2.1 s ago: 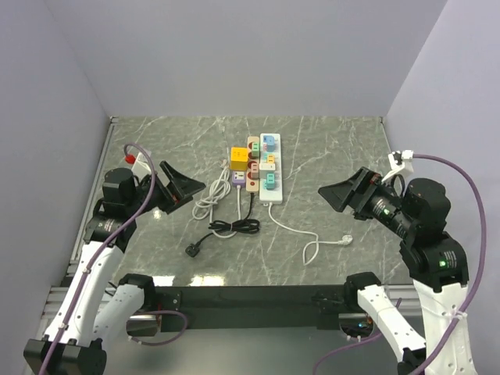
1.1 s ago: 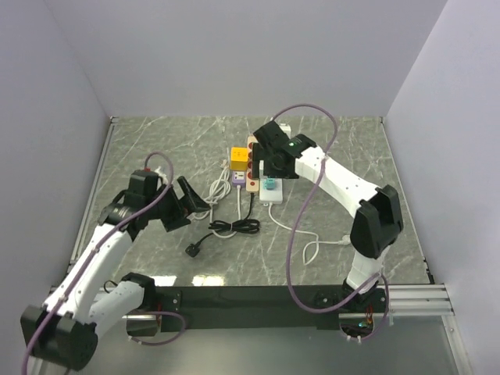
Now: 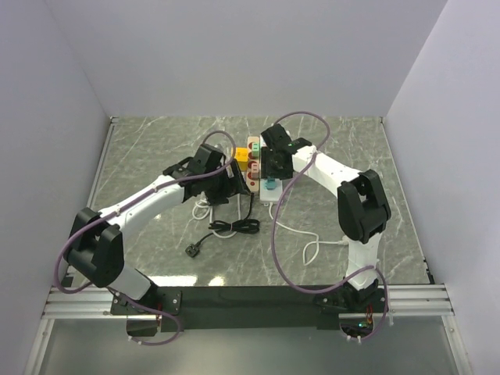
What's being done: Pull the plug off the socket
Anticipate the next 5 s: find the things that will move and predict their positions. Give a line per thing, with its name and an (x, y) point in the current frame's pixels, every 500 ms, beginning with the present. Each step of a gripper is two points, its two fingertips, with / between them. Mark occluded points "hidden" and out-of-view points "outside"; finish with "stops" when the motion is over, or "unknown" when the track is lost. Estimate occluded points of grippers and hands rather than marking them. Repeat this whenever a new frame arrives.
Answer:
white power strip: (270, 169) (273, 170) (275, 177) stops
teal plug: (270, 181) (273, 183) (276, 191) (276, 191) (275, 192) (274, 192) (281, 186) (304, 170) (350, 139) (351, 132) (354, 132)
robot's left gripper: (229, 201)/(250, 192) (241, 208)/(258, 204) (254, 207)/(254, 207) (264, 203)/(264, 203) (268, 202)/(268, 202) (272, 204)/(272, 204) (275, 202)/(275, 202) (274, 202)/(274, 202) (270, 196)/(270, 196) (273, 190)/(273, 190) (270, 196)/(270, 196)
robot's right gripper: (266, 178)/(280, 178) (271, 182)/(278, 182) (272, 190)/(278, 190) (272, 190)/(278, 191) (270, 191)/(276, 192) (269, 191)/(275, 192) (273, 188)/(280, 189) (310, 167)/(316, 169) (351, 135)/(354, 140) (354, 129)/(355, 134) (356, 129)/(358, 136)

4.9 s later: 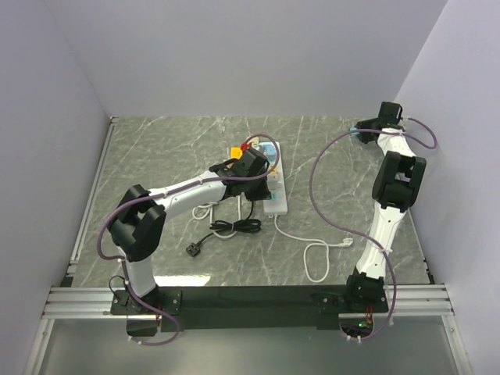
teal plug: (355, 130) (353, 144) hidden (353, 145) stops
robot's left gripper: (270, 196)/(270, 196) (270, 195)/(270, 195) (268, 204)/(268, 204) (255, 211)/(255, 211) (251, 212)/(251, 212) (250, 212)/(250, 212) (256, 204)/(256, 204) (265, 203)/(265, 203) (267, 202)/(267, 202) (278, 200)/(278, 200) (274, 203)/(274, 203)
robot's right gripper: (357, 128)/(358, 134) (351, 138)/(354, 151) (307, 143)/(318, 154) (275, 167)/(292, 168) (263, 169)/(285, 167) (259, 178)/(282, 176) (261, 179)/(277, 179) stops

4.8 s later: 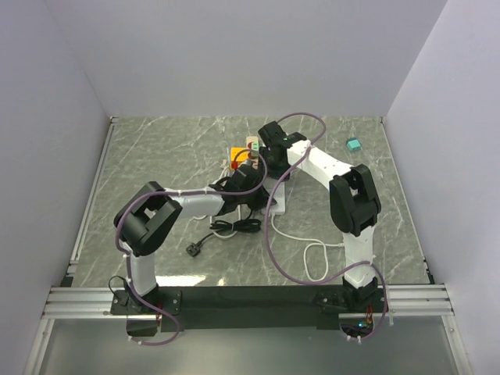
white adapter plug: (270, 180) (270, 180) (272, 180) (272, 179) (274, 172) (319, 150) (331, 141) (324, 129) (322, 122) hidden (322, 122)
robot's left gripper: (275, 202)/(275, 202) (275, 202)/(275, 202) (276, 202)/(276, 202) (276, 201)/(276, 201) (274, 199)/(274, 199) (269, 198)/(269, 198) (260, 200)/(260, 200) (261, 200)/(261, 200) (268, 200)/(268, 200) (273, 198)/(273, 198) (272, 199)/(272, 199)
robot's right gripper: (261, 180)/(276, 182) (261, 181)/(276, 183) (263, 182)/(278, 184) (263, 183)/(277, 185) (263, 165)/(278, 169) (330, 137)/(341, 149) (325, 136)/(328, 149) (329, 119)/(329, 139) (323, 125)/(330, 144) (276, 148)/(294, 155) (270, 167)/(286, 170)

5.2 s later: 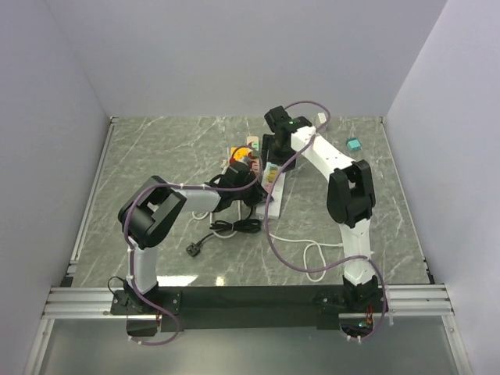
small yellow plug: (273, 175) (273, 175) (273, 175) (273, 175) (274, 173) (305, 163) (323, 148) (330, 137) (309, 146) stops
robot's right gripper: (266, 169)/(282, 171) (270, 175)/(276, 176) (270, 176)/(276, 177) (269, 176)/(276, 176) (270, 175)/(277, 176) (294, 161)/(300, 163) (321, 144)/(324, 149) (333, 125)/(336, 138) (325, 134)/(332, 148) (273, 128)/(289, 135) (272, 153)/(288, 156)

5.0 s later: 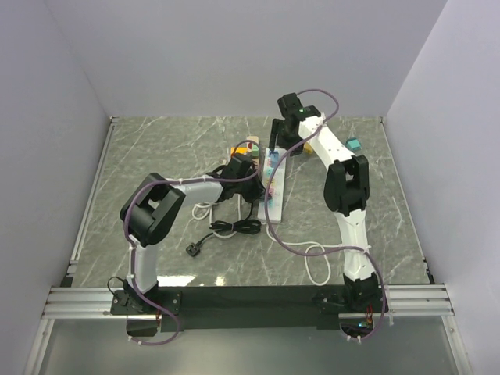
white power strip: (273, 185) (273, 185) (273, 185) (273, 185) (276, 194) (283, 209) stops
light blue plug: (274, 159) (274, 159) (274, 159) (273, 159) (276, 167) (282, 182) (288, 177) (303, 165) (317, 155) (324, 151) (325, 151)
robot's left gripper: (271, 197)/(271, 197) (270, 197)/(270, 197) (271, 197)/(271, 197) (271, 197)/(271, 197) (273, 199)/(273, 199) (277, 199)/(277, 199) (284, 209)/(284, 209) (283, 202)/(283, 202) (273, 195)/(273, 195) (248, 197)/(248, 197) (243, 196)/(243, 196)
robot's right gripper: (272, 152)/(289, 155) (272, 160)/(278, 161) (271, 160)/(277, 160) (269, 161)/(277, 161) (275, 168)/(281, 169) (278, 184)/(285, 184) (278, 184)/(284, 184) (278, 167)/(285, 168) (320, 153)/(324, 158) (322, 136)/(329, 150) (295, 134)/(312, 147)

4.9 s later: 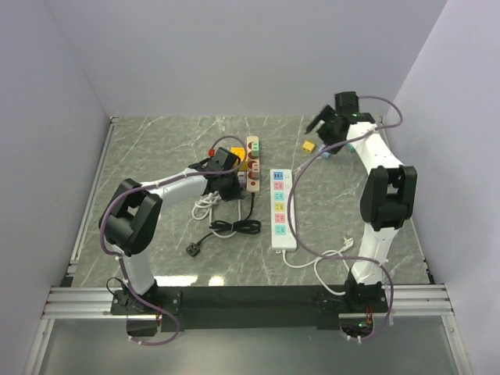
white power strip: (283, 209) (283, 209) (283, 209) (283, 209) (283, 209) (289, 209) (291, 209) (295, 208) stops
beige power strip with red sockets: (253, 165) (253, 165) (253, 165) (253, 164) (259, 171) (265, 190) (265, 196) (269, 196) stops
pinkish-brown plug: (255, 170) (255, 170) (255, 170) (255, 170) (262, 177) (270, 197) (270, 203) (274, 203) (277, 201) (283, 194) (309, 161)
green plug: (255, 149) (255, 149) (255, 149) hidden hidden hidden hidden hidden hidden hidden (273, 180)
robot's left gripper: (243, 196)/(243, 196) (233, 203)/(233, 203) (226, 207)/(226, 207) (226, 208)/(226, 208) (228, 208)/(228, 208) (253, 202)/(253, 202) (264, 200)/(264, 200) (270, 200)/(270, 200) stops
robot's right gripper: (307, 134)/(322, 149) (257, 150)/(274, 151) (250, 166)/(267, 165) (251, 176)/(261, 174) (256, 178)/(262, 178) (268, 202)/(274, 201) (266, 210)/(273, 209) (270, 207)/(277, 206) (273, 207)/(279, 207) (275, 197)/(281, 197) (314, 156)/(320, 160)

